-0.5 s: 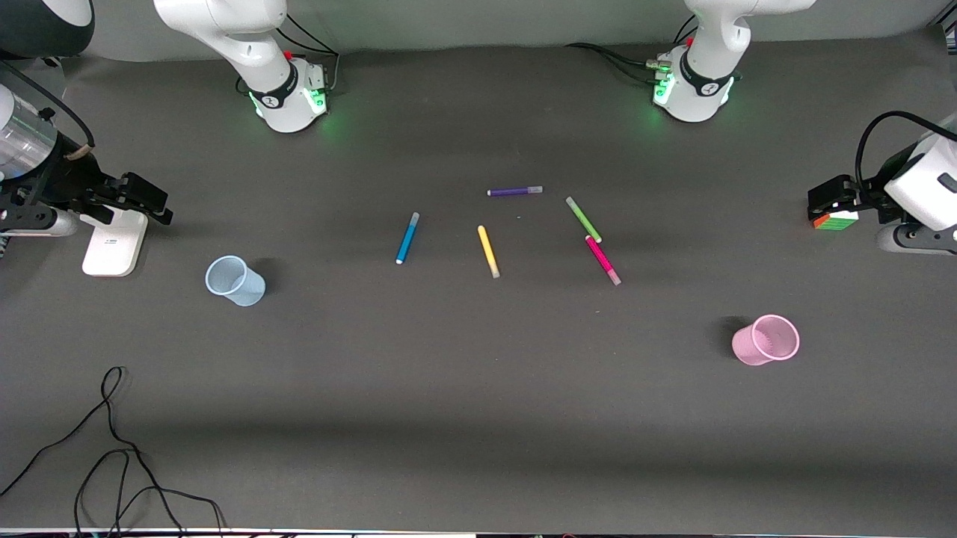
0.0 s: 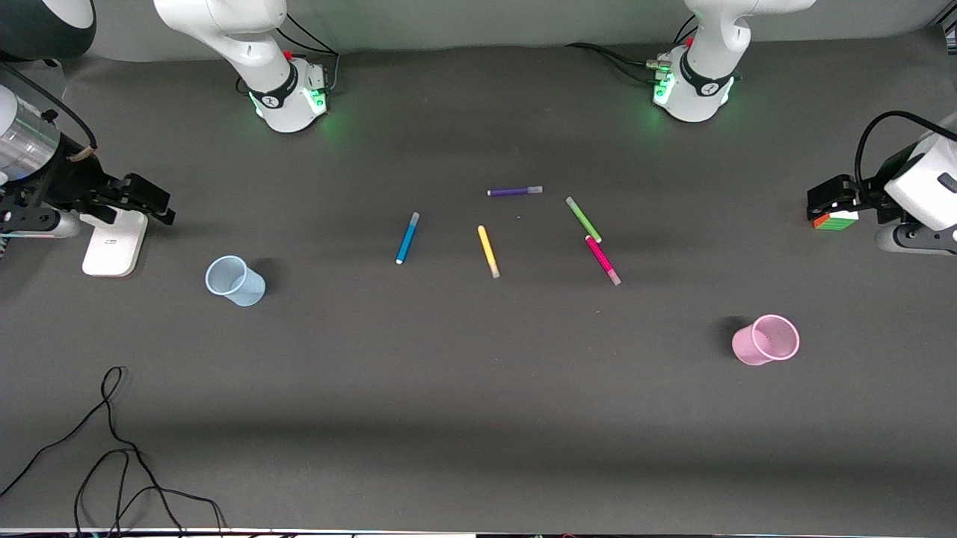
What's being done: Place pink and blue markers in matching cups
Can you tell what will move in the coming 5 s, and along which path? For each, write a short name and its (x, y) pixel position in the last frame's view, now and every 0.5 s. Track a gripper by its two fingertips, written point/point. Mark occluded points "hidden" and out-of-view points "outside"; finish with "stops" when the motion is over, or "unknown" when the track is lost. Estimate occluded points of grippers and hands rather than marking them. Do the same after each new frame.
blue marker: (407, 238) (407, 238) (407, 238) (407, 238) (407, 238) (407, 238) (402, 242) (370, 260) (290, 284) (189, 301) (195, 288)
robot's left gripper: (812, 215)/(876, 218) (806, 216)/(869, 217) (723, 226)/(780, 218) (637, 236)/(687, 217) (624, 245)/(669, 223) (603, 258)/(642, 241) (595, 269)/(630, 254) (587, 267)/(620, 253) (590, 262)/(614, 252) (599, 259)/(605, 257) (605, 270)/(611, 267)
robot's right gripper: (118, 218)/(171, 219) (208, 225)/(251, 226) (291, 233)/(332, 234) (349, 245)/(387, 249) (374, 250)/(410, 254) (386, 245)/(412, 248) (397, 248)/(404, 249) (372, 276)/(379, 278) (274, 291)/(282, 294) (177, 299)/(185, 303) (187, 287)/(194, 290)

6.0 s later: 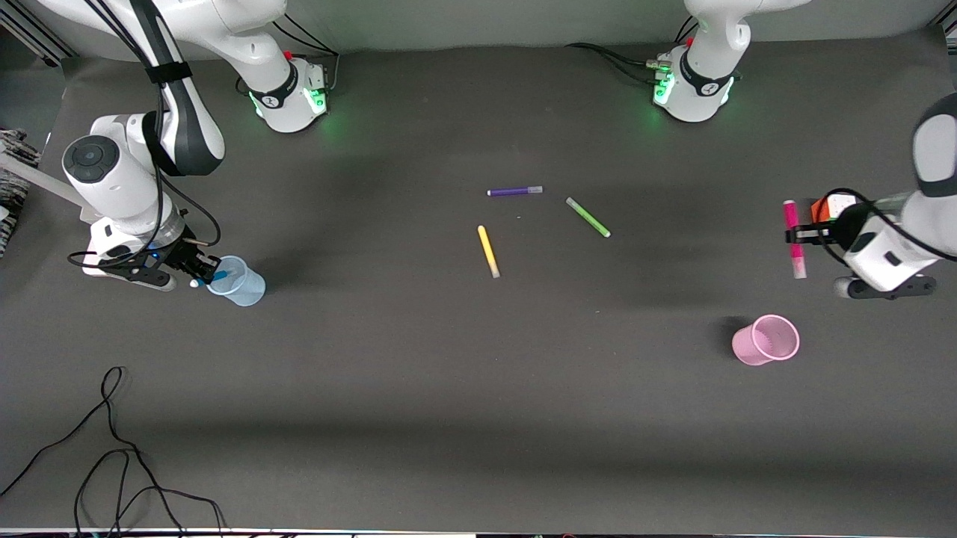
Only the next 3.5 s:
pink marker: (794, 239) (803, 259) (789, 298) (779, 314) (771, 328) stops
robot's left gripper: (789, 237)/(798, 237) (799, 257)/(808, 257) (786, 296)/(794, 296) (777, 313)/(785, 313) (766, 317)/(797, 318) (804, 315)/(857, 315) (829, 261)/(890, 260) (817, 221)/(882, 224)
robot's right gripper: (201, 278)/(209, 280) (200, 275)/(220, 281) (189, 272)/(228, 282) (166, 263)/(210, 276) (135, 241)/(183, 249) (99, 220)/(146, 226) (74, 215)/(124, 221) (88, 214)/(139, 219)

